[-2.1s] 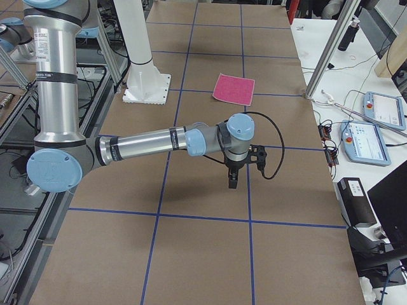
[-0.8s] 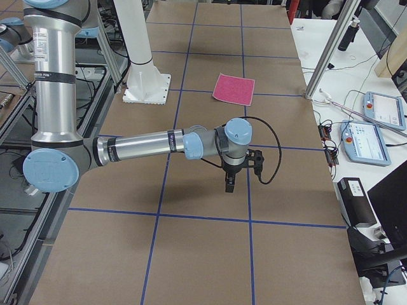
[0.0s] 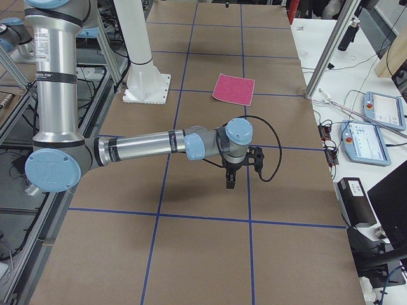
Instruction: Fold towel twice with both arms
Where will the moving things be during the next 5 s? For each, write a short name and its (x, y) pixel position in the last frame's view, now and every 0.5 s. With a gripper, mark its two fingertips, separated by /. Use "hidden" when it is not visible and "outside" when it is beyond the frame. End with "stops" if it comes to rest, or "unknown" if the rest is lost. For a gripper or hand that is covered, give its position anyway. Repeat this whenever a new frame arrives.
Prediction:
robot's left gripper: (226, 5)/(226, 9) (225, 8)/(226, 12) (227, 16)/(229, 20) (228, 26)/(230, 30) (230, 33)/(233, 37) (230, 40)/(233, 45) (229, 42)/(232, 47) (228, 44)/(231, 49) (228, 45)/(231, 49) (228, 47)/(231, 52) (223, 63)/(227, 68)
robot's right gripper: (229, 165)/(229, 184) (230, 158)/(229, 178) (230, 140)/(227, 158) (232, 112)/(225, 126) (223, 91)/(214, 102) (217, 86)/(209, 95) (220, 89)/(212, 96) (218, 91)/(211, 98) (216, 94)/(211, 98) (214, 95)/(214, 95) (216, 93)/(216, 93)

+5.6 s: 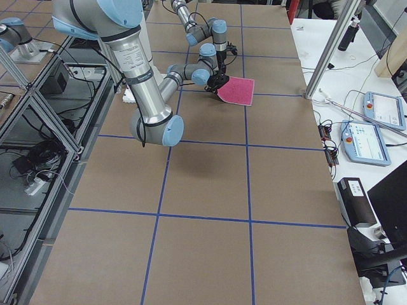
pink and grey towel: (235, 90) (235, 90) (235, 90) (234, 89) (234, 89) (229, 89) (223, 89) (217, 90) (213, 91) stops
robot's left gripper: (220, 75)/(222, 79) (220, 75)/(221, 77) (219, 73)/(220, 76) (219, 74)/(220, 75) (219, 74)/(219, 74) (212, 72)/(212, 72) (201, 74)/(201, 74) (199, 74)/(199, 74) (199, 74)/(199, 74) (199, 73)/(199, 73) (204, 72)/(205, 72)
robot's right gripper: (216, 93)/(216, 93) (216, 93)/(216, 93) (216, 93)/(216, 93) (216, 93)/(216, 93) (217, 93)/(217, 93) (213, 93)/(213, 93) (208, 93)/(208, 93) (201, 92)/(201, 92) (194, 91)/(194, 91) (193, 91)/(193, 91) (204, 92)/(204, 92)

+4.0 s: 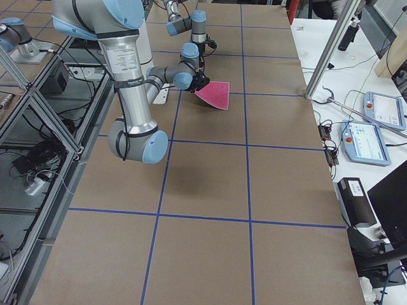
robot's left gripper: (199, 74)/(199, 74) (199, 73)/(199, 73) (205, 71)/(205, 71) (212, 70)/(212, 70) (217, 72)/(217, 72) (221, 74)/(221, 74) (222, 75)/(222, 76) (224, 76)/(224, 76) stops
robot's right gripper: (194, 91)/(194, 91) (193, 91)/(193, 91) (205, 92)/(205, 92) (215, 92)/(215, 92) (219, 93)/(219, 93) (222, 93)/(222, 93) (223, 95)/(223, 95) (224, 96)/(224, 96) stops

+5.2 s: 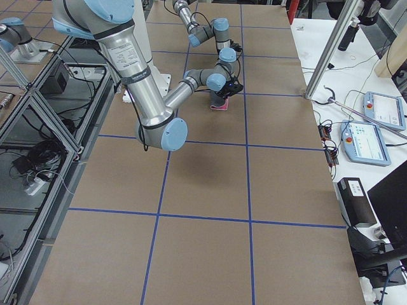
pink and grey towel: (219, 95) (221, 95) (221, 95) (221, 95) (221, 95) (221, 95) (221, 95) (221, 96) (221, 96) (217, 95) (211, 94)
robot's left gripper: (227, 78)/(227, 78) (226, 76)/(231, 78) (229, 74)/(234, 76) stops
robot's right gripper: (226, 98)/(225, 98) (229, 96)/(223, 99) (231, 93)/(219, 99) (225, 96)/(213, 103) (222, 99)/(212, 106) (220, 101)/(212, 106) (219, 102)/(213, 106) (217, 104)/(216, 105) (217, 100)/(217, 100) (209, 94)/(209, 94) (199, 91)/(199, 91)

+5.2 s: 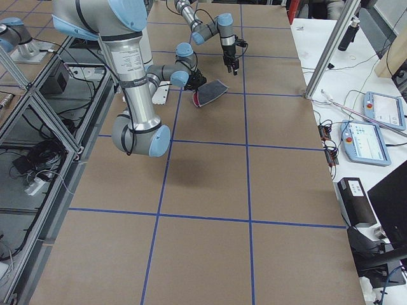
pink and grey towel: (209, 93) (207, 93) (204, 93) (203, 93) (203, 93) (203, 93) (203, 93) (203, 93) (209, 93) (217, 93) (223, 92)
robot's left gripper: (230, 73)/(235, 75) (230, 72)/(235, 75) (228, 72)/(233, 74) (220, 75)/(224, 77) (213, 79)/(215, 82) (211, 81)/(214, 83) (212, 82)/(213, 83) (213, 82)/(213, 82) (220, 79)/(220, 79) (233, 82)/(233, 82) (241, 81)/(242, 82)
robot's right gripper: (195, 91)/(195, 91) (189, 91)/(187, 92) (193, 86)/(184, 91) (209, 83)/(197, 91) (218, 85)/(205, 93) (218, 85)/(206, 93) (219, 85)/(206, 93) (221, 84)/(208, 92) (223, 84)/(211, 92) (226, 85)/(213, 93) (227, 86)/(214, 94)

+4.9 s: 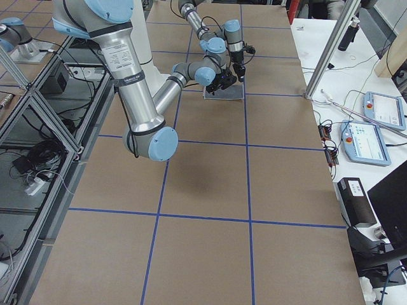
pink and grey towel: (223, 92) (223, 92) (223, 92) (223, 92) (223, 92) (223, 92) (223, 92) (222, 92) (220, 90) (217, 89) (215, 88)
robot's left gripper: (240, 82)/(240, 83) (237, 76)/(241, 78) (224, 76)/(227, 77) (211, 81)/(213, 83) (206, 82)/(208, 84) (206, 84)/(208, 86) (207, 86)/(208, 86) (207, 84)/(207, 84) (206, 81)/(206, 81) (206, 78)/(206, 78) (201, 76)/(201, 76)

